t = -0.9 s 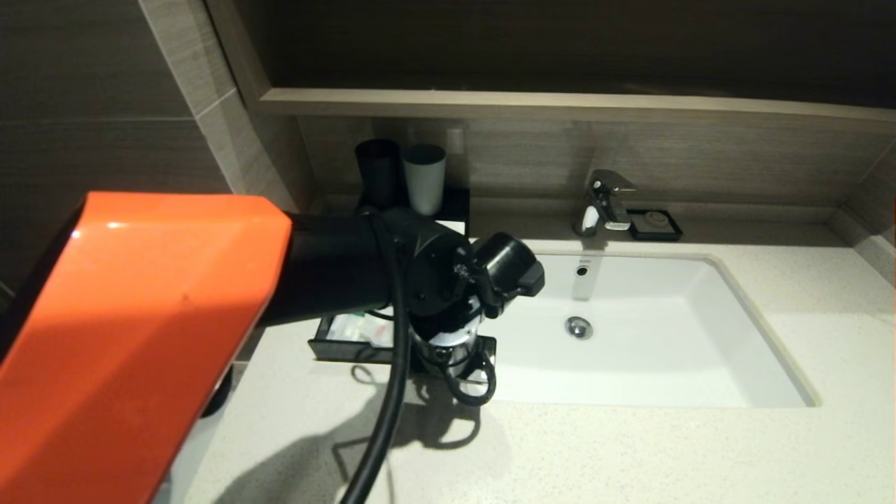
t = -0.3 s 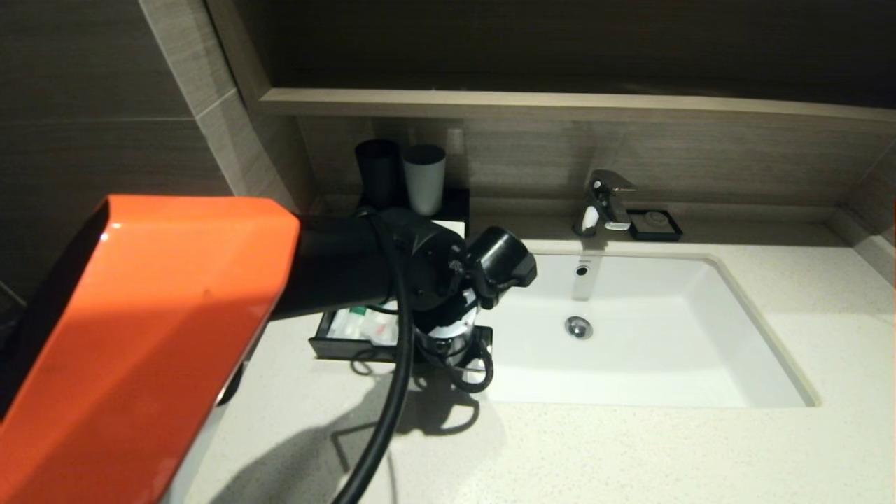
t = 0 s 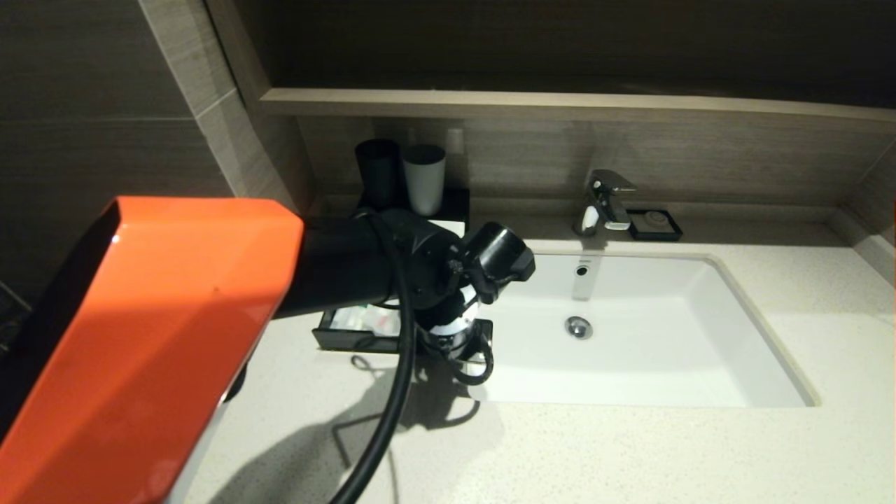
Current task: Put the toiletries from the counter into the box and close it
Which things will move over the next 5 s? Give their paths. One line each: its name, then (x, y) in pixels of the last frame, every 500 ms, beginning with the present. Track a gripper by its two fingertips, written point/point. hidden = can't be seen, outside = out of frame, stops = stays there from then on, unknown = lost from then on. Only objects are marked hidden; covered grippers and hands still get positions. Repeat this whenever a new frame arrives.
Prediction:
black toiletry box drawer: (403, 308) (403, 297) (403, 288) (403, 281) (404, 274) (406, 267) stops
robot's left gripper: (446, 349)/(447, 349) (443, 334)/(445, 335) (443, 324)/(445, 324) (443, 312)/(445, 312) (447, 302)/(449, 302) (448, 290)/(450, 291) (445, 284)/(446, 284) (425, 286)/(427, 286) (373, 279)/(375, 279) (207, 255)/(210, 255) (99, 291)/(102, 292)

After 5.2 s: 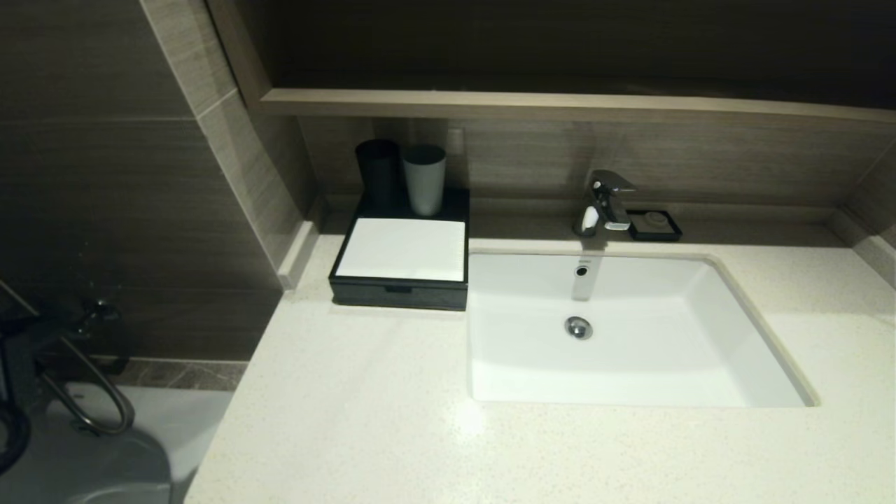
robot's left gripper: (61, 320)/(64, 320) outside outside outside outside outside stops

